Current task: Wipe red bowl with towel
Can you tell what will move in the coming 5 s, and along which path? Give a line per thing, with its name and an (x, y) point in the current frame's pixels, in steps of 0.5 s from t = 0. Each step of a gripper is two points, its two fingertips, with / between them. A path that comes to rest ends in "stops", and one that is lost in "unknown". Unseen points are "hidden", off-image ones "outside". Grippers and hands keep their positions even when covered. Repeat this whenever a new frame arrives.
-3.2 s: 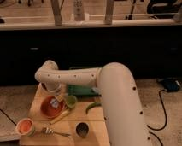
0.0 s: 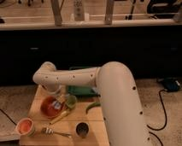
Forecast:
small grey towel: (56, 105) (53, 103) (48, 101) (46, 109) (47, 111) (53, 106) (53, 105) (54, 109) (54, 113) (57, 103) (49, 101)
robot's right gripper: (61, 103)/(60, 102) (59, 101)/(58, 100) (52, 99)/(51, 99) (47, 107)/(46, 107) (53, 111)/(52, 111) (59, 104)/(58, 104) (53, 102)/(52, 101) (48, 109)/(47, 109) (58, 110)/(57, 110) (61, 101)/(60, 100) (52, 100)/(51, 100)

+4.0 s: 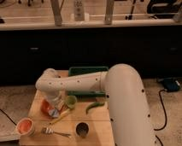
small grey towel: (54, 113) (57, 103) (49, 101) (52, 104) (55, 107) (55, 108) (50, 106) stops
red bowl: (52, 107) (52, 107) (52, 107) (52, 108) (51, 109) (51, 110) stops
robot's right gripper: (58, 110)/(57, 110) (61, 101)/(60, 100) (52, 100)/(51, 100) (48, 107)/(47, 107) (59, 110)/(58, 110) (60, 105)/(59, 104) (54, 104)/(53, 103) stops

